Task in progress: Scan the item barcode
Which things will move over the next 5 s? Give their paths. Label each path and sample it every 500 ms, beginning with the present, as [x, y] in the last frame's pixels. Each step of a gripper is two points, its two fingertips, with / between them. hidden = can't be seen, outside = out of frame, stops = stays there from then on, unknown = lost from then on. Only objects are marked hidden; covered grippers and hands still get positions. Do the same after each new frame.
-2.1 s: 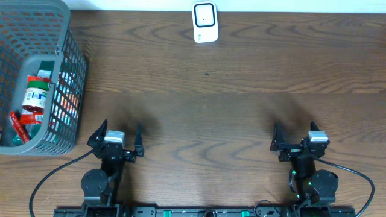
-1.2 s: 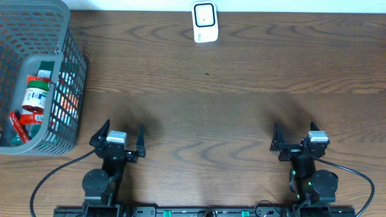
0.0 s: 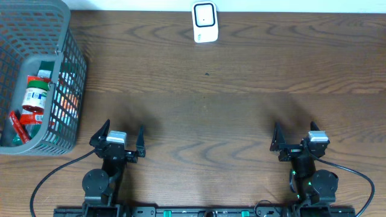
robot's left gripper: [111, 121]/[141, 126] [111, 121]/[141, 126] [115, 125]/[146, 133] [64, 114]/[111, 116] outside/[48, 59] outside/[19, 73] [12, 93]/[42, 82] [21, 98]/[49, 87] [2, 74]/[33, 62] [22, 93]/[49, 81] [34, 106]/[59, 94]

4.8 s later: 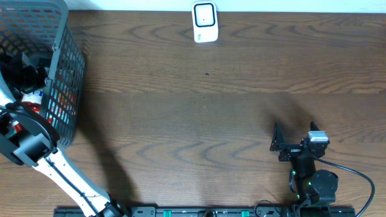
green-lidded jar: [33, 93] [33, 93] hidden hidden [156, 63] [193, 100] [200, 111] stops
robot's left gripper: [29, 100]/[55, 88] [35, 104]/[54, 95] [16, 87]/[36, 79] outside [122, 66]/[147, 64] [192, 109]/[211, 112] [192, 115]/[212, 118] [192, 108]/[219, 112] [188, 86]/[218, 92] [162, 100]/[192, 102] [43, 64]/[79, 46]

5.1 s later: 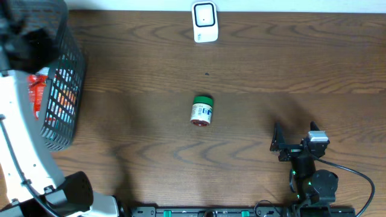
small orange pack: [66, 101] [66, 101] [66, 101] [66, 101] [66, 101] [69, 106] [72, 108] [73, 112] [63, 101] [33, 68] [108, 63]
light teal packet: [57, 105] [57, 105] [57, 105] [57, 105] [57, 105] [63, 109] [67, 111] [69, 113] [69, 109] [71, 102] hidden
robot's left gripper: [11, 77]/[46, 53] outside/[23, 78] [34, 94]/[53, 82] [46, 101]/[63, 91] [58, 102]/[69, 95] [59, 110]/[74, 101] [54, 111]/[72, 100] [71, 113]/[74, 111] [54, 99]/[56, 98] [13, 75]/[15, 73] [126, 67]/[127, 67]

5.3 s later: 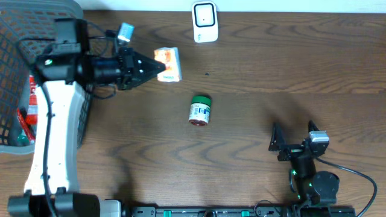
small orange pack: [168, 64] [182, 73] [191, 79] hidden hidden hidden hidden [156, 98] stops
robot's left gripper: [163, 69]/[163, 68] [182, 74]/[183, 74] [190, 82]/[192, 81] [166, 86]/[168, 86] [161, 97]/[163, 97] [159, 100]/[169, 99] [156, 93]/[173, 93] [129, 81]/[148, 76] outside/[8, 50] [33, 101]/[51, 88] [51, 111]/[67, 100]
robot's right gripper: [275, 123]/[306, 121] [260, 109]/[288, 96] [240, 93]/[251, 86] [255, 97]/[277, 95] [255, 99]/[276, 99] stops

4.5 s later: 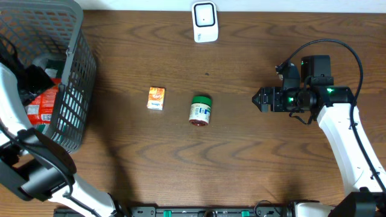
light teal packet: [71, 101] [71, 101] [71, 103] [70, 101] [36, 77] [60, 60] [137, 64] [189, 77] [212, 84] [230, 86] [242, 100]
robot's left gripper: [33, 101]/[51, 88] [51, 111]/[67, 100] [63, 114]/[80, 103] [73, 107]/[76, 105] [37, 80]/[39, 78] [48, 66]/[49, 65] [144, 65]/[145, 64] [188, 81]/[190, 80] [199, 85]/[201, 84] [180, 72]/[197, 70] [155, 80]/[175, 79]
robot's right gripper: [253, 99]/[277, 99] [253, 99]/[277, 99] [253, 99]/[277, 99] [253, 99]/[277, 99] [253, 99]/[277, 99] [247, 84]/[266, 83] [227, 87]/[234, 79] [203, 98]/[207, 84] [203, 88]/[204, 86] [224, 89]/[225, 89] [244, 101]/[244, 101]

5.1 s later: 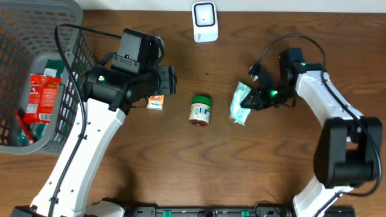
light teal packet: [241, 104] [243, 112] [243, 112] [244, 113] [244, 113] [245, 114] [246, 113] [246, 113] [241, 109] [238, 107] [237, 108]
robot's right gripper: [243, 104]/[243, 104] [248, 108]/[259, 106] [248, 107]/[248, 107] [248, 115]/[248, 115] [241, 109]/[241, 109] [241, 96]/[241, 96] [253, 107]/[253, 107] [263, 110]/[263, 110] [242, 120]/[242, 120] [255, 115]/[255, 115] [255, 103]/[255, 103]

